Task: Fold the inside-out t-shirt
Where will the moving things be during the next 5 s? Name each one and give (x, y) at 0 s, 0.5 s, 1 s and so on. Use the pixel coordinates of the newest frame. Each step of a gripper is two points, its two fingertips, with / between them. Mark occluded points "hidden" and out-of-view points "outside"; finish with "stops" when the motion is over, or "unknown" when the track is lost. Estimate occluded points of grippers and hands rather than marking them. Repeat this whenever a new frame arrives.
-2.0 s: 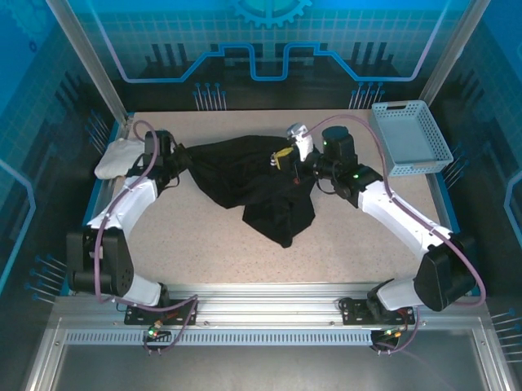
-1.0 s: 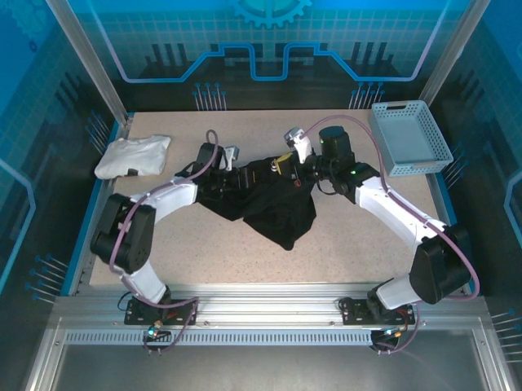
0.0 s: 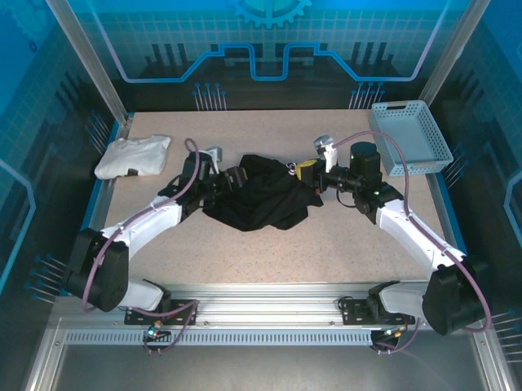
black t-shirt: (263, 194) (263, 192) (274, 182) (268, 177) (270, 185) (273, 195) (272, 191) (270, 182) (268, 178) (261, 187) (262, 189)
robot's left gripper: (227, 178)/(242, 175) (255, 179)/(256, 178) (215, 171)/(216, 171) (198, 174)/(198, 174) (219, 188)/(237, 190) (261, 184)/(268, 188) (256, 136)/(257, 136) (251, 130)/(252, 130) (234, 126)/(234, 126) (242, 131)/(243, 131) (244, 132)/(244, 132)
robot's right gripper: (297, 168)/(297, 168) (299, 163)/(299, 163) (308, 145)/(308, 145) (308, 141)/(308, 140) (292, 161)/(292, 161) (292, 162)/(293, 162) (303, 117)/(303, 117) (299, 117)/(299, 117) (287, 131)/(288, 130) (274, 153)/(280, 147) (286, 186)/(298, 181)

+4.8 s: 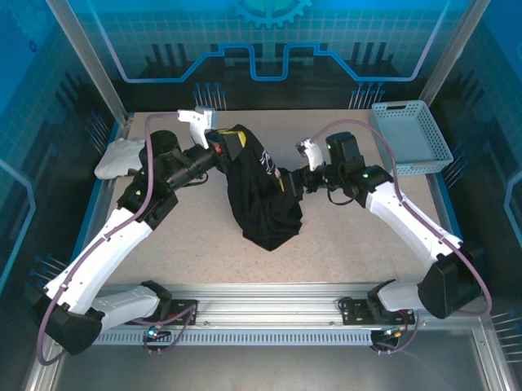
black t-shirt: (260, 190) (265, 188) (263, 190) (262, 191) (257, 172) (262, 171) (270, 192) (270, 197) (270, 196) (266, 177) (262, 171)
robot's left gripper: (243, 132)/(244, 132) (236, 128)/(237, 128) (241, 129)/(241, 129) (242, 130)/(243, 130) (213, 109)/(214, 109) (218, 123)/(219, 123) (241, 167)/(241, 167) (243, 164)/(243, 164) (245, 166)/(246, 166) (240, 116)/(241, 116) (228, 114)/(229, 114)
robot's right gripper: (281, 181)/(295, 174) (315, 185)/(317, 185) (300, 191)/(312, 181) (252, 193)/(261, 184) (284, 146)/(284, 145) (308, 138)/(309, 137) (306, 175)/(306, 175) (285, 195)/(298, 183) (272, 193)/(273, 191) (303, 134)/(304, 133) (287, 138)/(287, 138)

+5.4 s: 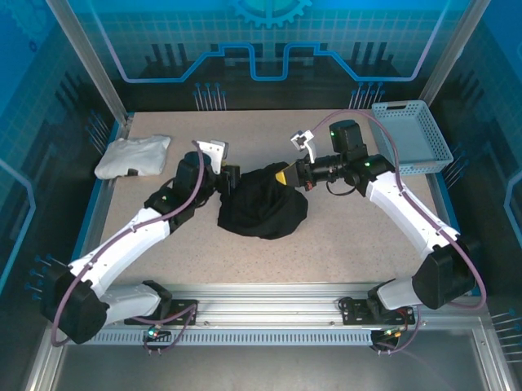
robot's left gripper: (224, 164)/(236, 167) (257, 189)/(266, 194) (271, 191)/(272, 192) (270, 173)/(270, 173) (266, 167)/(266, 167) (264, 166)/(264, 166) (244, 173)/(253, 174) (251, 190)/(258, 193) (267, 181)/(275, 186) (272, 184)/(272, 184) (273, 179)/(273, 179)
robot's right gripper: (278, 177)/(278, 176) (277, 175)/(277, 175) (278, 175)/(278, 175) (286, 159)/(292, 155) (280, 195)/(290, 184) (272, 184)/(273, 183) (274, 179)/(274, 179) (276, 176)/(276, 176) (278, 179)/(278, 179) (280, 178)/(280, 178) (287, 199)/(298, 188)

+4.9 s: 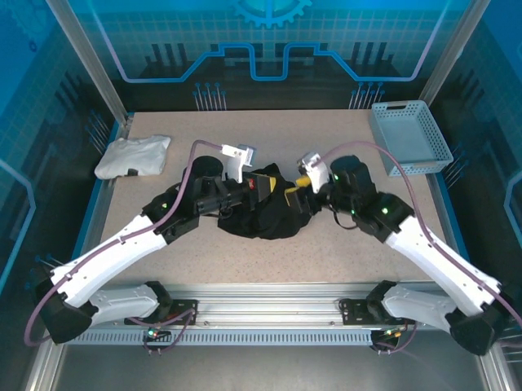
robot's left gripper: (273, 180)/(274, 180) (272, 178)/(273, 179) (271, 177)/(271, 177) (253, 172)/(263, 176) (275, 200)/(277, 202) (288, 213)/(294, 221) (263, 187)/(273, 195) (278, 185)/(278, 185) (259, 186)/(259, 186) (254, 179)/(260, 183) (264, 192)/(267, 195)
robot's right gripper: (287, 192)/(297, 183) (267, 203)/(275, 192) (273, 188)/(273, 187) (285, 174)/(286, 174) (286, 166)/(286, 166) (296, 152)/(296, 152) (298, 160)/(298, 160) (297, 162)/(297, 162) (308, 166)/(309, 165) (302, 173)/(302, 173) (299, 173)/(299, 173)

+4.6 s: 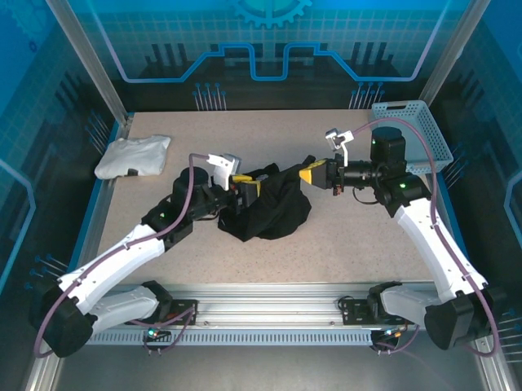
robot's left gripper: (252, 180)/(260, 184) (270, 191)/(272, 194) (281, 188)/(285, 192) (289, 190)/(289, 190) (286, 183)/(286, 183) (288, 184)/(289, 184) (263, 182)/(271, 189) (258, 198)/(272, 197) (275, 185)/(275, 185) (266, 188)/(266, 188) (261, 195)/(262, 195)
robot's right gripper: (301, 173)/(302, 173) (299, 173)/(299, 173) (299, 173)/(299, 173) (300, 172)/(300, 172) (297, 173)/(303, 170) (277, 206)/(285, 194) (293, 209)/(293, 209) (294, 208)/(295, 207) (294, 212)/(298, 205) (303, 207)/(315, 193) (290, 196)/(298, 190)

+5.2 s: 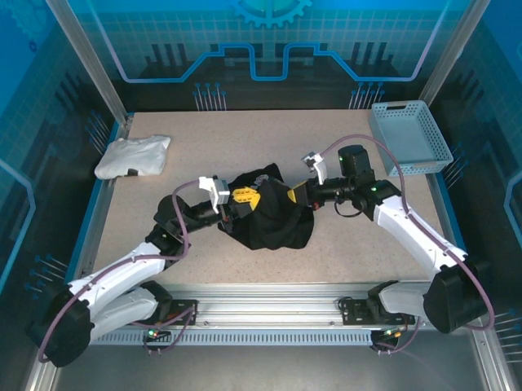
robot's left gripper: (259, 194)/(259, 195) (242, 200)/(246, 205) (237, 200)/(250, 211) (257, 208)/(263, 213) (256, 208)/(257, 208) (250, 206)/(251, 207) (249, 204)/(251, 206) (254, 210)/(261, 215) (257, 211)/(258, 211) (241, 209)/(242, 209) (237, 218)/(238, 218)
robot's right gripper: (289, 193)/(290, 193) (288, 195)/(288, 194) (278, 199)/(279, 199) (279, 197)/(279, 197) (282, 196)/(282, 196) (284, 197)/(285, 196) (285, 197)/(285, 196) (285, 197)/(285, 196) (285, 196)/(286, 196) (292, 193)/(292, 192) (300, 195)/(300, 194)

